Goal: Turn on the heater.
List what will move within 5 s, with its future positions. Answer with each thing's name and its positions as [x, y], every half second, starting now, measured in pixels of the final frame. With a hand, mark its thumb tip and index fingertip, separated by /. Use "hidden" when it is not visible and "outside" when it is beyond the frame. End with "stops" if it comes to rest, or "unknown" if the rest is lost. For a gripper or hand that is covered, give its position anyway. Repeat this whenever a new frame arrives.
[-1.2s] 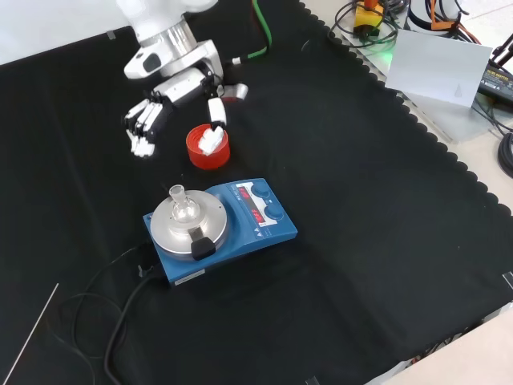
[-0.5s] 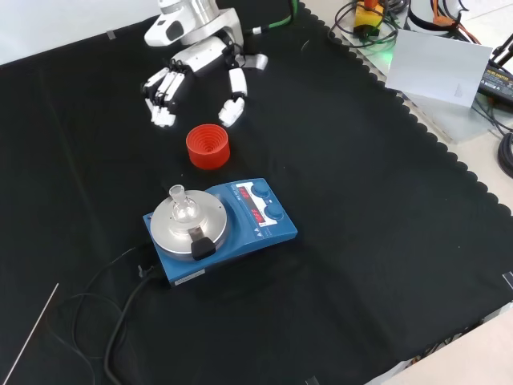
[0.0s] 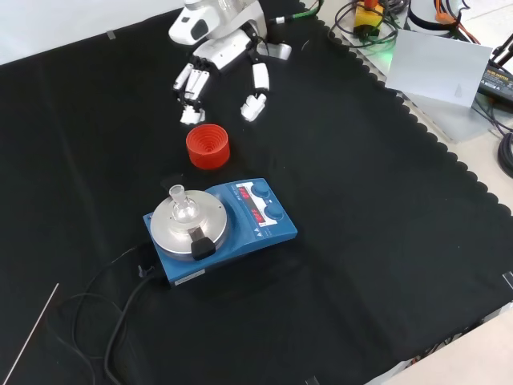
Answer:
white five-fingered robot hand: [248, 118]/[192, 121] [251, 116]/[210, 131] [255, 115]/[228, 141] [271, 120]/[240, 162] [288, 120]/[262, 168] [293, 126]/[268, 175] [299, 132]/[275, 181] [297, 141]/[273, 190] [293, 147]/[271, 196] [292, 148]/[271, 198] [290, 150]/[271, 201]

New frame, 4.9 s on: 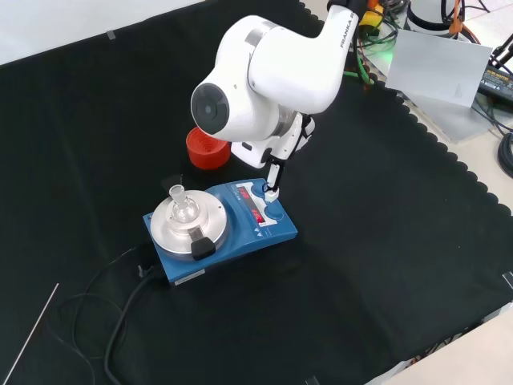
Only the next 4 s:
white five-fingered robot hand: [291, 149]/[271, 200] [288, 154]/[268, 203] [285, 157]/[265, 205] [286, 161]/[266, 209] [286, 162]/[265, 210] [286, 161]/[266, 209] [287, 158]/[268, 206] [289, 159]/[270, 208] [291, 161]/[272, 209]

